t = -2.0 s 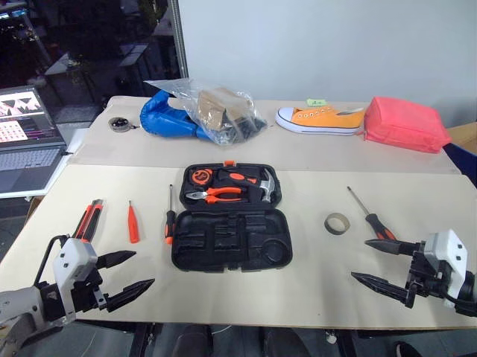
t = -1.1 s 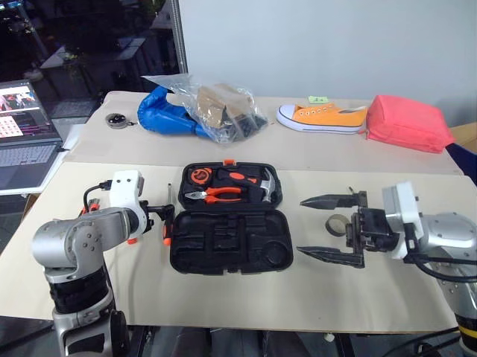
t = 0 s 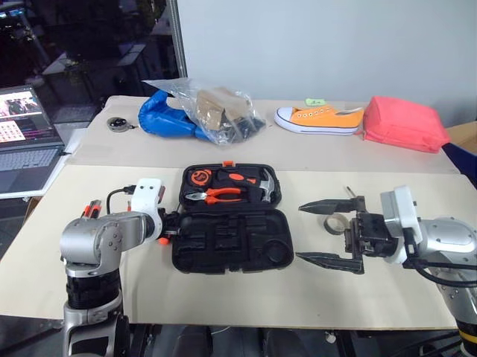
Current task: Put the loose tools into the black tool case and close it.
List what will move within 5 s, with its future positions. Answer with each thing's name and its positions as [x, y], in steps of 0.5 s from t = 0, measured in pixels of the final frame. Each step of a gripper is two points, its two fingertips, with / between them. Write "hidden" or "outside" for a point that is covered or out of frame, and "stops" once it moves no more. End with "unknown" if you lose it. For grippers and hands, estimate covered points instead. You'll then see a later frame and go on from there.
black and orange flathead screwdriver: [165, 216] [164, 210] [217, 228] [219, 218] [219, 217] [220, 218] [215, 221] [210, 219] [212, 217] stops
black and orange Phillips screwdriver: [373, 219] [376, 220] [380, 221] [381, 222] [382, 222] [383, 223] [373, 221] [368, 218] [374, 220] [379, 222] [369, 222]
orange voltage tester: [131, 224] [134, 223] [136, 222] [137, 221] [138, 220] [140, 220] [136, 226] [132, 228] [133, 223] stops
orange and black utility knife: [82, 230] [85, 227] [88, 226] [88, 226] [90, 225] [93, 226] [91, 232] [86, 235] [85, 230] stops
left gripper: [171, 220]/[179, 218] [162, 208]/[168, 208] [211, 224]/[215, 229] [214, 215]/[217, 220] [213, 212]/[216, 219] [212, 207]/[215, 211] [210, 217]/[213, 220] [204, 216]/[207, 220] [225, 206]/[230, 218] [253, 198]/[263, 225] [252, 197]/[266, 233]
right gripper: [298, 208]/[295, 254] [301, 208]/[297, 252] [323, 212]/[315, 253] [347, 220]/[335, 260] [343, 218]/[330, 258] [336, 217]/[322, 255] [344, 215]/[326, 247] [346, 209]/[325, 240] [356, 211]/[342, 231] [369, 220]/[370, 226] [365, 224]/[373, 222]

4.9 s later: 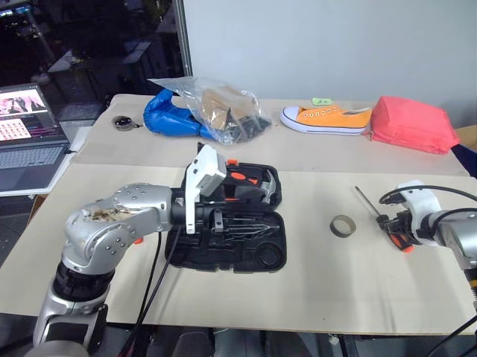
black tool case: [228, 218] [227, 217] [223, 217] [218, 217] [209, 218] [206, 218] [204, 218] [203, 218] [204, 220] stops
black and orange flathead screwdriver: [214, 218] [212, 218] [207, 218] [202, 219] [195, 219] [191, 220] [189, 220] [187, 220] [189, 221] stops
black and orange Phillips screwdriver: [385, 222] [305, 221] [255, 221] [239, 223] [229, 224] [225, 226] [223, 227] [221, 228] [222, 231] stops
orange voltage tester: [137, 224] [135, 223] [130, 224] [125, 226] [118, 229] [115, 230] [114, 231] [113, 231] [116, 230] [118, 229] [119, 228]
orange and black utility knife: [86, 227] [86, 227] [81, 229] [75, 233] [68, 237] [65, 238] [64, 239] [63, 239] [66, 238] [69, 237] [70, 236]
roll of tape: [343, 226] [343, 227] [338, 225] [333, 223] [325, 222] [323, 221] [321, 221] [320, 221] [323, 221] [326, 222] [328, 222]
left gripper: [266, 193]/[279, 228] [197, 214]/[210, 250] [153, 227]/[166, 264] [156, 228]/[169, 265] [158, 228]/[170, 265] [158, 229]/[170, 266] [159, 230]/[171, 267] [160, 231]/[171, 268] [155, 233]/[167, 267] [150, 235]/[163, 266] [140, 232]/[152, 253]
right gripper: [380, 225]/[389, 222] [306, 219]/[309, 223] [255, 216]/[256, 225] [241, 220]/[242, 229] [231, 221]/[232, 230] [227, 222]/[228, 231] [226, 223]/[226, 232] [224, 223]/[225, 233] [220, 227]/[222, 234] [216, 231]/[218, 235] [230, 220]/[232, 237]

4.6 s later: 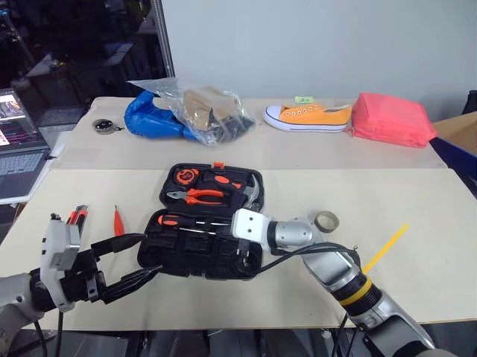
black tool case: [205, 222] [207, 222] [208, 222] [211, 221] [213, 221] stops
black and orange flathead screwdriver: [190, 222] [193, 222] [196, 222] [199, 221] [202, 220] stops
orange voltage tester: [118, 229] [120, 228] [121, 227] [125, 218] [127, 199] [180, 225] [188, 234] stops
orange and black utility knife: [69, 237] [71, 235] [72, 234] [77, 231] [81, 229] stops
roll of tape: [326, 222] [329, 222] [331, 223] [334, 224] stops
left gripper: [147, 236]/[162, 266] [138, 231]/[149, 250] [129, 227]/[135, 234] [127, 223]/[132, 225] [125, 208]/[130, 211] [167, 227]/[171, 232] [179, 237]/[182, 243] [182, 234]/[182, 245] [185, 227]/[181, 245] [185, 224]/[183, 238] [184, 221]/[185, 227]
right gripper: [217, 230]/[219, 235] [234, 218]/[235, 238] [250, 206]/[251, 241] [261, 201]/[260, 242] [265, 200]/[263, 242] [280, 211]/[277, 253] [286, 213]/[282, 256] [287, 213]/[282, 257] [287, 213]/[282, 257] [286, 212]/[281, 255] [285, 210]/[279, 252]

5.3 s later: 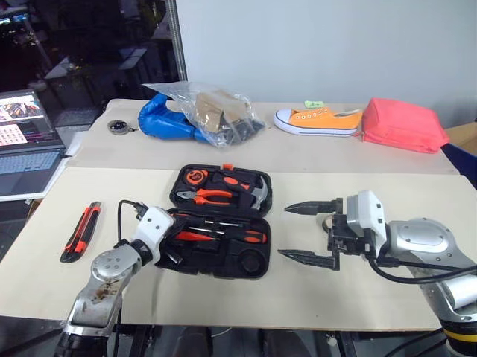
black tool case: [215, 222] [215, 222] [216, 222] [214, 222] [217, 222] [222, 219] stops
black and orange flathead screwdriver: [203, 221] [203, 221] [204, 222] [203, 222] [204, 222] [211, 218] stops
black and orange Phillips screwdriver: [230, 234] [230, 234] [231, 234] [229, 234] [231, 234] [237, 231] stops
orange voltage tester: [189, 236] [189, 236] [189, 236] [188, 237] [190, 236] [196, 231] stops
left gripper: [185, 219]/[188, 222] [183, 228]/[186, 231] [181, 237]/[184, 239] [186, 230]/[189, 233] [182, 235]/[185, 238] [183, 231]/[186, 234] [188, 222]/[191, 225] [192, 217]/[195, 220] [194, 216]/[197, 219] [129, 191]/[140, 194] [72, 226]/[79, 229]
right gripper: [284, 210]/[277, 251] [283, 209]/[276, 250] [282, 208]/[275, 249] [282, 209]/[275, 250] [281, 210]/[275, 252] [281, 210]/[274, 252] [281, 210]/[273, 252] [281, 210]/[273, 252] [279, 212]/[272, 254] [270, 212]/[265, 255] [266, 210]/[262, 255]

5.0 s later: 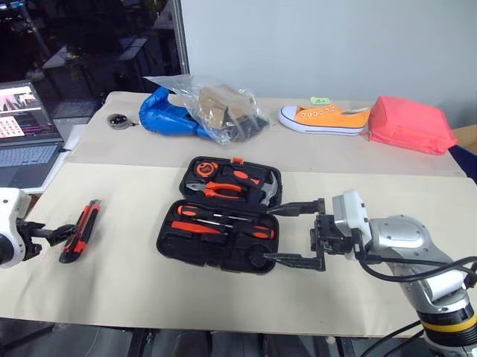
orange and black utility knife: [81, 231] [116, 207] [177, 221] [208, 240] [207, 246] [207, 249] [205, 250] [199, 251] [204, 252] stops
roll of tape: [340, 226] [343, 227] [343, 227] [341, 227] [340, 226] [339, 226] [336, 225] [329, 222] [339, 227] stops
left gripper: [72, 226]/[79, 229] [106, 208]/[118, 217] [158, 224]/[166, 232] [187, 241]/[190, 249] [191, 245]/[194, 254] [199, 230]/[203, 237] [202, 232]/[205, 236] [190, 232]/[193, 236] [196, 246]/[199, 249] [229, 215]/[233, 235] [242, 205]/[247, 229]
right gripper: [266, 210]/[262, 255] [269, 214]/[264, 258] [295, 220]/[288, 263] [313, 223]/[304, 266] [314, 221]/[304, 265] [311, 220]/[302, 263] [310, 219]/[300, 261] [310, 218]/[300, 261] [316, 217]/[305, 258] [341, 218]/[323, 245] [338, 222]/[330, 231]

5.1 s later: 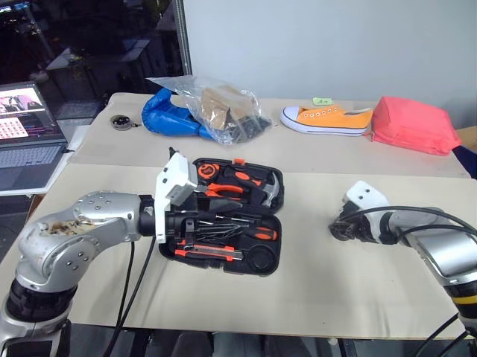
roll of tape: [342, 229] [329, 219] [324, 216] [319, 214] [277, 240] [262, 256] [259, 262] stops
left gripper: [243, 205]/[248, 228] [242, 204]/[249, 226] [238, 207]/[245, 229] [230, 213]/[238, 234] [200, 239]/[205, 263] [190, 236]/[197, 274] [177, 198]/[194, 222] [183, 176]/[187, 181] stops
right gripper: [335, 222]/[330, 228] [334, 215]/[330, 222] [324, 216]/[320, 223] [314, 218]/[311, 224] [273, 245]/[271, 252] [264, 256]/[265, 265] [241, 230]/[242, 248] [267, 177]/[268, 183] [272, 180]/[273, 186] [276, 184]/[277, 190] [281, 186]/[282, 193]

